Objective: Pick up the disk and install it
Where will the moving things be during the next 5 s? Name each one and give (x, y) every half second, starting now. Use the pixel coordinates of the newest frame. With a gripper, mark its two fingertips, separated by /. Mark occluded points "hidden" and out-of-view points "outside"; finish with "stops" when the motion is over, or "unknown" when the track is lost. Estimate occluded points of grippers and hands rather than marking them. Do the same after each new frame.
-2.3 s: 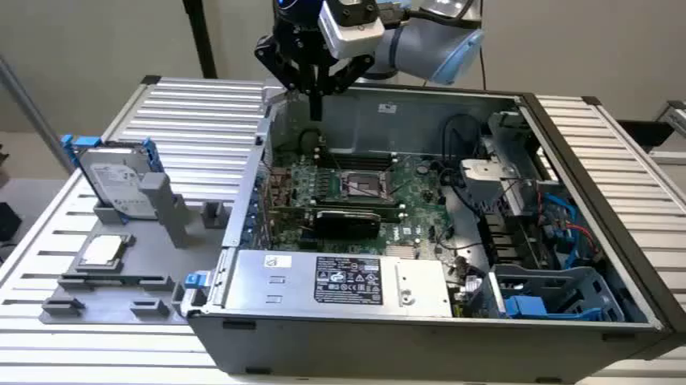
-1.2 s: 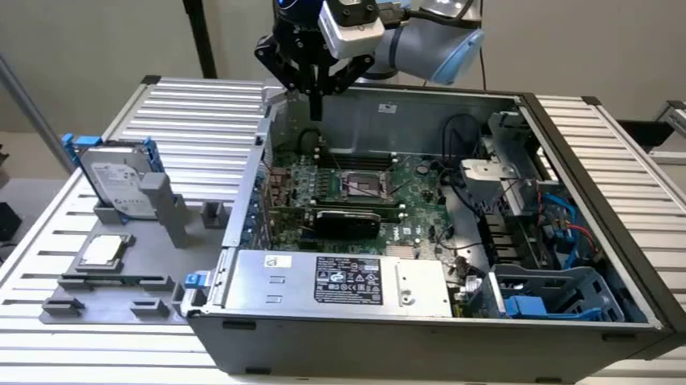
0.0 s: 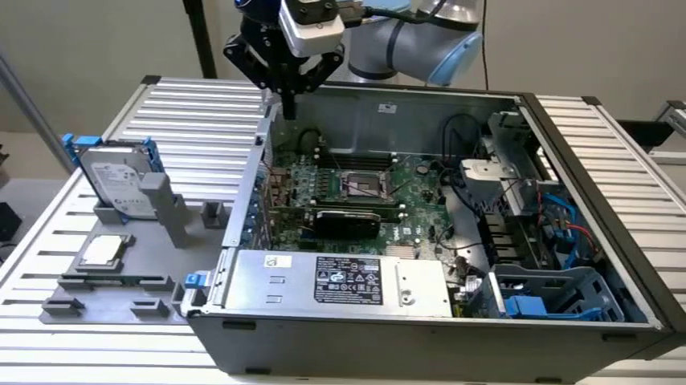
gripper: (289, 115)/(289, 115) (271, 115)/(271, 115) (252, 114)/(252, 114) (227, 113)/(227, 113) (208, 111)/(208, 111) (190, 111)/(190, 111) (172, 111)/(172, 111) (153, 111)/(153, 111) (134, 111)/(134, 111) (116, 111)/(116, 111) (97, 112)/(97, 112)

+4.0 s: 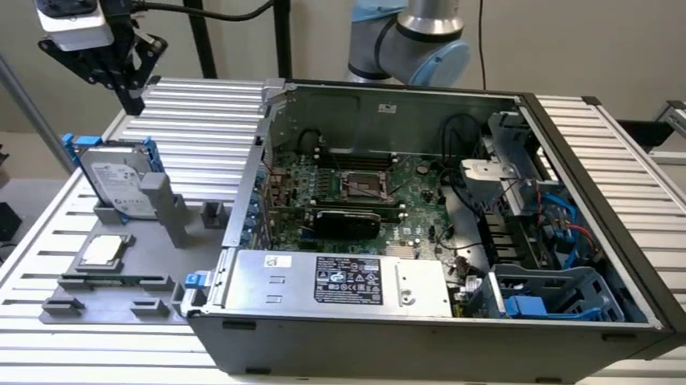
gripper: (134, 111)/(134, 111) (116, 111)/(116, 111) (97, 112)/(97, 112) (79, 113)/(79, 113) (69, 113)/(69, 113) stops

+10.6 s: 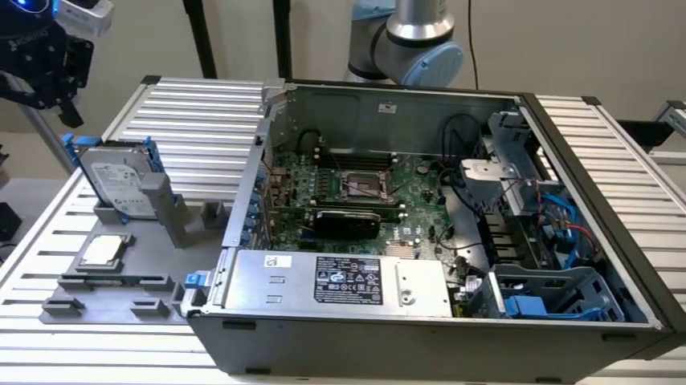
gripper: (72, 123)/(72, 123) (73, 124)/(73, 124) (73, 124)/(73, 124) (74, 124)/(74, 124) (77, 125)/(77, 125) (82, 127)/(82, 127) (96, 103)/(59, 143) (97, 105)/(61, 145) (99, 104)/(64, 144) (100, 108)/(65, 147) (98, 113)/(64, 152)

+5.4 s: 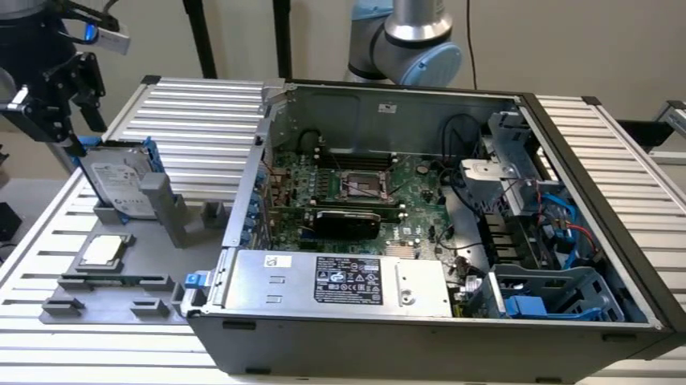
gripper: (100, 117)/(67, 157) (103, 123)/(70, 162) (104, 128)/(74, 168) (106, 133)/(77, 173) (108, 136)/(80, 176) (110, 138)/(82, 178) (107, 148)/(90, 173) (102, 164)/(102, 164) stops

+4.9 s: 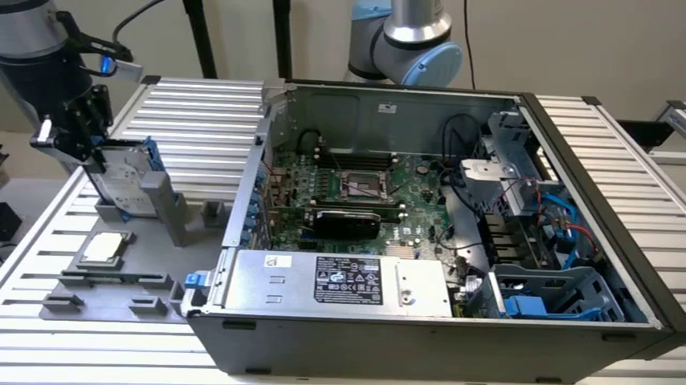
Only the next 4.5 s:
hard disk in blue caddy: (122, 175) (122, 177) (121, 178) (121, 178) (121, 178) (120, 177) (118, 173) (114, 163) (109, 153) (106, 148)
gripper: (102, 165)/(102, 165) (101, 166)/(101, 166) (100, 168)/(100, 168) (100, 168)/(100, 168) (100, 168)/(100, 168) (100, 168)/(100, 168) (98, 165)/(98, 165) (92, 155)/(92, 155) (84, 143)/(84, 143) (78, 129)/(78, 129)

